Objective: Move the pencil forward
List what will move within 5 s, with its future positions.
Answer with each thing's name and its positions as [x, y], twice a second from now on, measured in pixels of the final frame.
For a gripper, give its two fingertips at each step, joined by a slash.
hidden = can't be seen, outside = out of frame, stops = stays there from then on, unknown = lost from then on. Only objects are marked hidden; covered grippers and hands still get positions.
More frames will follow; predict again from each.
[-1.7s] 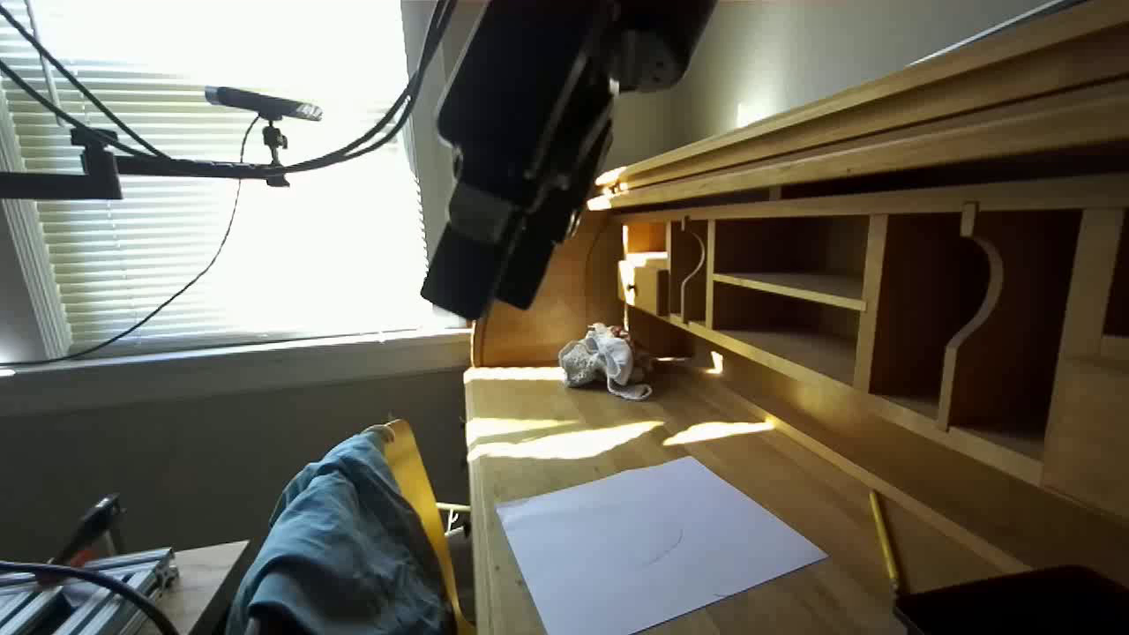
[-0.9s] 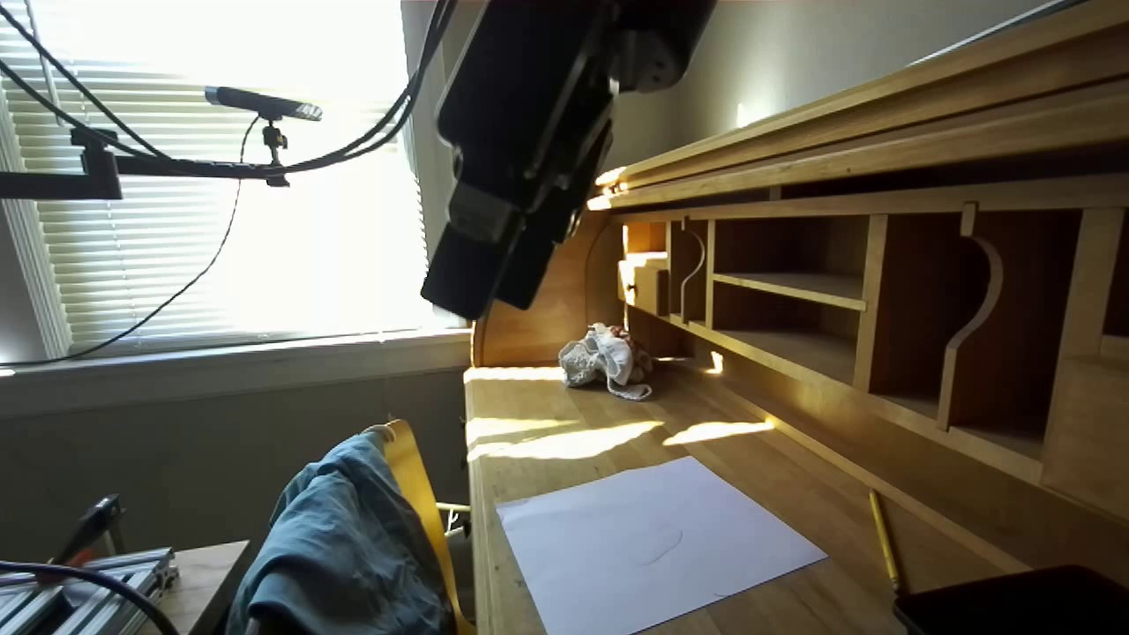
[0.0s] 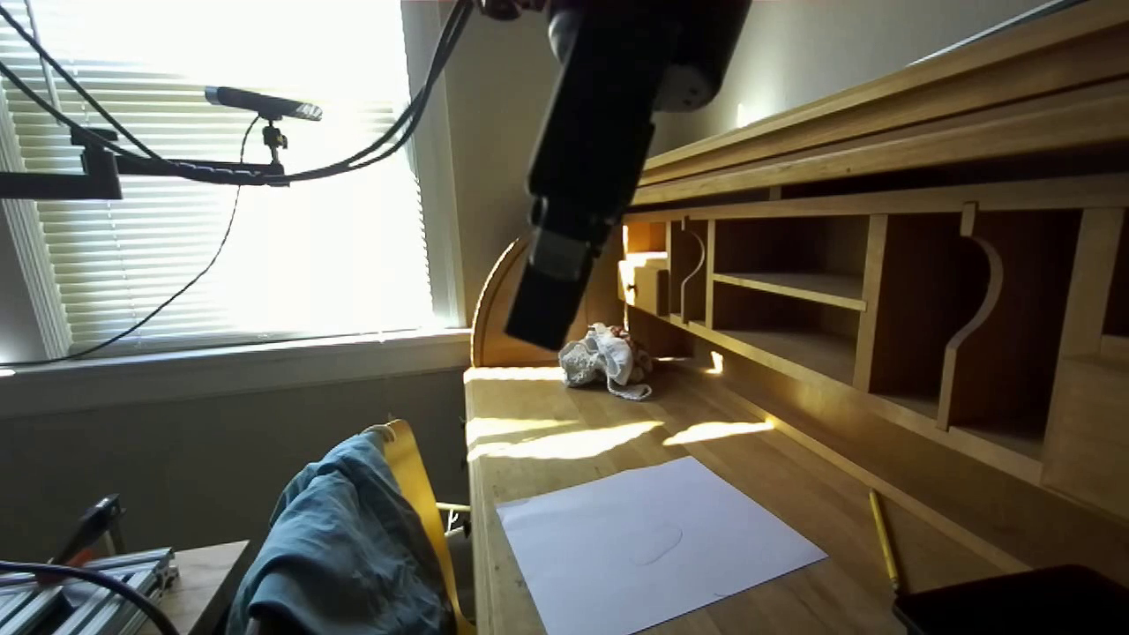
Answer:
gripper: [530, 339]/[552, 320] [695, 409]/[637, 368] [800, 460]/[701, 420] [805, 515]/[700, 474] [812, 508]/[708, 470] [840, 492]/[742, 464] [895, 503]/[791, 469] [913, 530]/[807, 489] [900, 548]/[797, 505] [906, 554]/[804, 511] [911, 558]/[809, 513]

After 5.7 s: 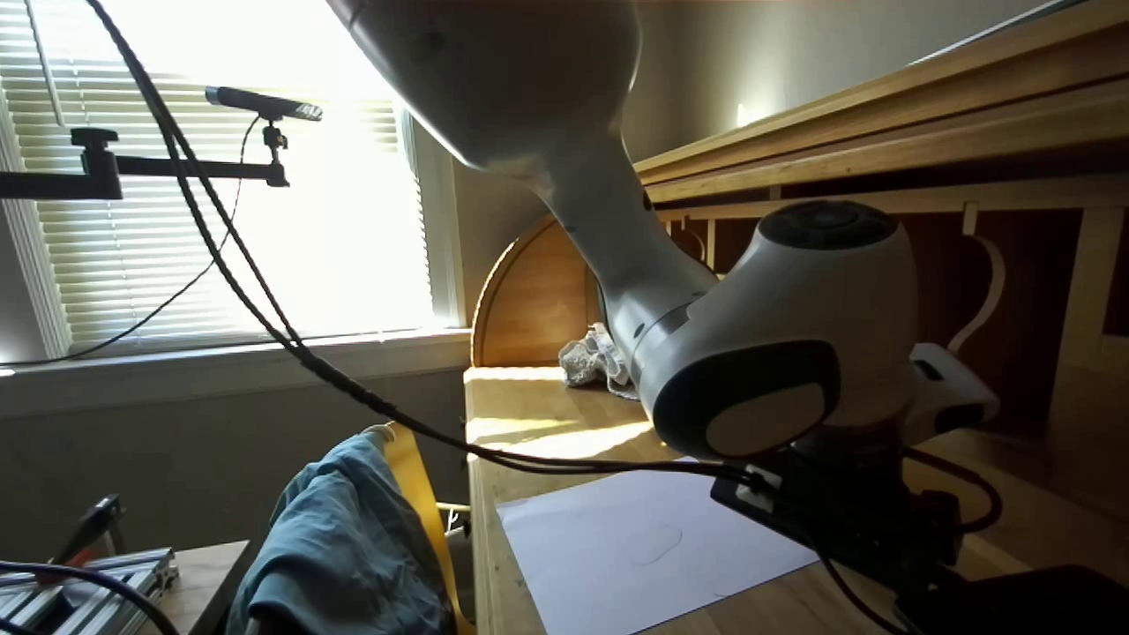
yellow pencil: hidden hidden hidden hidden hidden hidden [851, 530] [827, 510] [810, 569] [761, 617] [742, 626]
gripper: [908, 563]/[807, 518] [904, 569]/[804, 523] [900, 572]/[801, 525] [888, 573]/[807, 533] [858, 558]/[830, 543] [848, 548]/[837, 542] [833, 526]/[825, 522] [813, 514]/[805, 510] [791, 587]/[784, 581] outside/[716, 633] outside/[689, 631]

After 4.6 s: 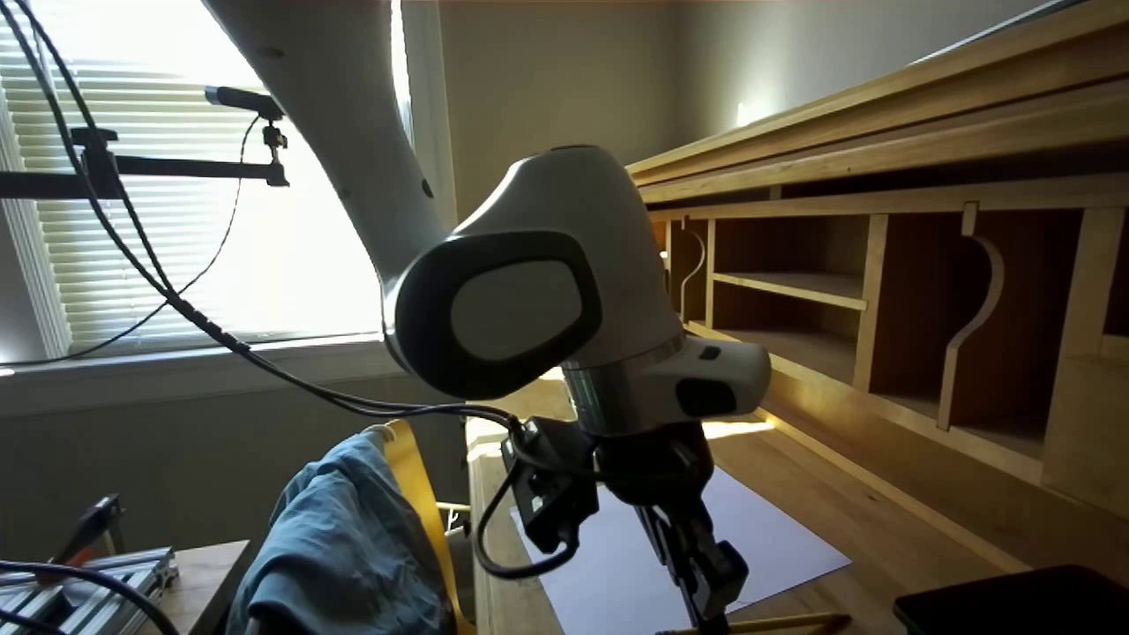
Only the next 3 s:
gripper: [714, 633]/[709, 626] outside outside outside outside [675, 546]/[625, 491] [674, 427]/[634, 396]

